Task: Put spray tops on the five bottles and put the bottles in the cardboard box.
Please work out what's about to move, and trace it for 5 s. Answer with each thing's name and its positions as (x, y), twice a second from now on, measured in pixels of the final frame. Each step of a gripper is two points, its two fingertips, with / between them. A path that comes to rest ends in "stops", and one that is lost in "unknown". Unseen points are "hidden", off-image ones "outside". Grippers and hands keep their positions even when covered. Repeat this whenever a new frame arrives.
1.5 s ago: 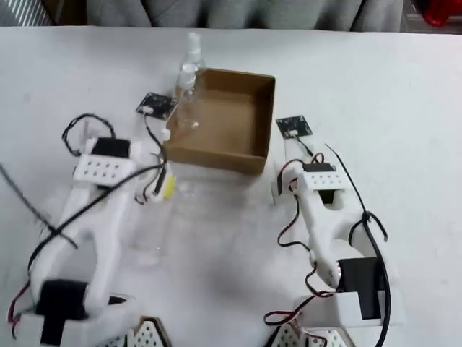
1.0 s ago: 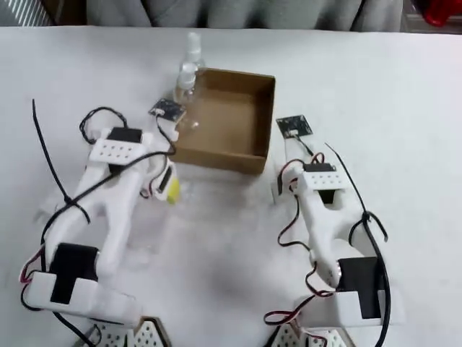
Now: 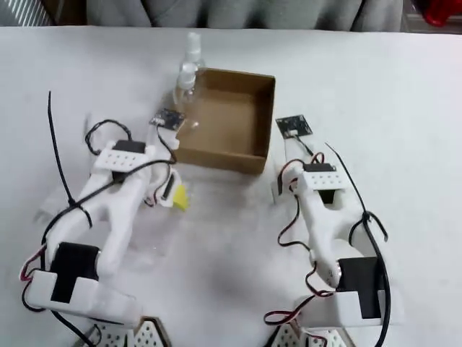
clear plastic bottle: (158, 221) (155, 217) (151, 213) (149, 211) (149, 210) (149, 210) (142, 177) (156, 166) (164, 163) (163, 172) (166, 177)
white spray top: hidden hidden hidden hidden hidden hidden hidden hidden (266, 66) (226, 54) (190, 74)
left gripper: (143, 200)/(186, 209) (142, 195)/(182, 203) (141, 191)/(178, 197) (141, 188)/(175, 194) (140, 187)/(174, 193) (140, 187)/(173, 192) (128, 163)/(163, 166) (141, 151)/(182, 154) (147, 145)/(193, 148) (147, 149)/(191, 153) (150, 152)/(194, 159)
right gripper: (283, 181)/(303, 178) (285, 178)/(304, 175) (286, 175)/(304, 172) (288, 171)/(305, 169) (289, 166)/(305, 164) (290, 161)/(306, 159) (301, 142)/(321, 139) (278, 99)/(303, 92) (248, 56)/(282, 46) (205, 43)/(246, 31) (169, 67)/(207, 51)

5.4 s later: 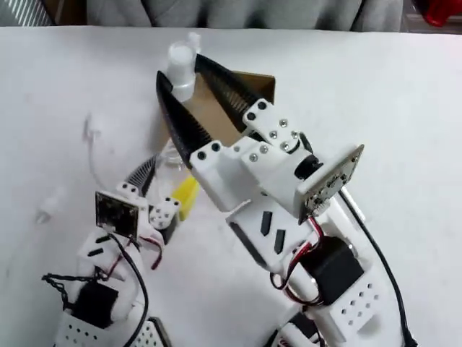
white spray top: (181, 78) (183, 69) (184, 60) (181, 69) (172, 79) (162, 93) (164, 125) (168, 129) (170, 132) (171, 140) (172, 141)
right gripper: (159, 71)/(196, 54) (162, 59)/(197, 45) (165, 48)/(197, 35) (161, 59)/(192, 45) (152, 71)/(181, 55) (143, 87)/(168, 72) (144, 117)/(169, 104) (151, 116)/(174, 105) (159, 92)/(174, 85) (165, 92)/(177, 86) (173, 92)/(186, 86)

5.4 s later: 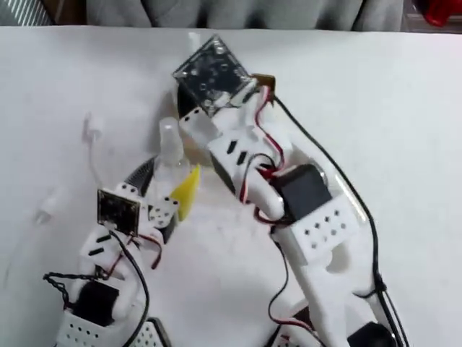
clear plastic bottle: (170, 181) (167, 177) (160, 175) (156, 172) (156, 167) (161, 165) (163, 173) (163, 169) (155, 152) (154, 136) (164, 122)
white spray top: (170, 140) (163, 138) (150, 134) (143, 130) (142, 123) (145, 122) (143, 137) (138, 138) (123, 124) (128, 109) (147, 86)
left gripper: (157, 155)/(199, 164) (151, 153)/(193, 161) (141, 151)/(184, 154) (135, 148)/(178, 149) (136, 143)/(178, 144) (143, 144)/(182, 144) (139, 153)/(184, 151) (135, 150)/(183, 147) (119, 136)/(170, 129) (122, 120)/(173, 115) (141, 100)/(184, 100)
right gripper: (180, 85)/(193, 78) (206, 107)/(215, 105) (209, 159)/(219, 156) (184, 198)/(193, 193) (161, 221)/(168, 214) (150, 218)/(160, 206) (150, 218)/(161, 204) (156, 213)/(165, 202) (163, 212)/(168, 208) stops

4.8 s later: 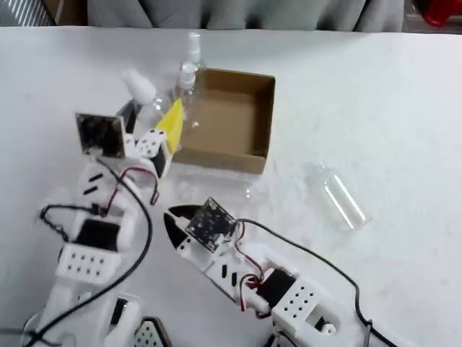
clear plastic bottle: (160, 122) (169, 121) (175, 119) (178, 121) (179, 123) (180, 126) (181, 128) (182, 128) (183, 130) (186, 132) (185, 133)
white spray top: (140, 87) (157, 85) (167, 80) (170, 85) (171, 88) (172, 92) (173, 95) (173, 95) (176, 98) (181, 103) (178, 105)
left gripper: (134, 100)/(180, 99) (151, 100)/(191, 100) (160, 98)/(198, 98) (162, 100)/(199, 102) (163, 104)/(200, 106) (164, 107)/(200, 109) (165, 109)/(201, 112) (165, 109)/(202, 113) (165, 110)/(206, 115) (165, 111)/(211, 119) (164, 111)/(206, 116)

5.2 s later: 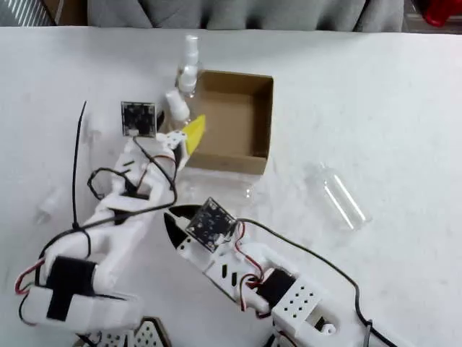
clear plastic bottle: (219, 192) (219, 192) (219, 192) (219, 192) (219, 192) (219, 192) (220, 193) (223, 197) (236, 213) (253, 229) (258, 230)
left gripper: (163, 111)/(204, 115) (162, 119)/(206, 125) (152, 142)/(199, 151) (129, 167)/(171, 177) (105, 193)/(143, 203) (97, 205)/(127, 211) stops
right gripper: (163, 212)/(168, 208) (163, 212)/(168, 208) (163, 212)/(168, 208) (174, 205)/(180, 201) (184, 199)/(192, 194) (192, 179)/(201, 176) (191, 170)/(200, 168) (194, 173)/(202, 171) (221, 193)/(229, 188) (249, 202)/(258, 198) (266, 199)/(277, 195)

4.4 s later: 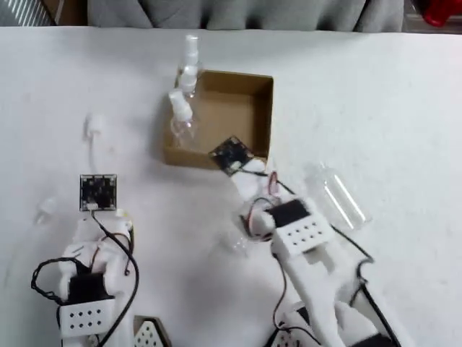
clear plastic bottle: (252, 228) (257, 230) (262, 231) (263, 232) (270, 231) (294, 219) (311, 211) stops
right gripper: (245, 203)/(254, 199) (263, 200)/(273, 196) (275, 198)/(287, 195) (270, 203)/(284, 202) (274, 207)/(295, 205) (283, 204)/(316, 196) (296, 207)/(331, 190) (295, 207)/(331, 189) (294, 206)/(329, 189) (295, 207)/(328, 192) (297, 207)/(327, 193)

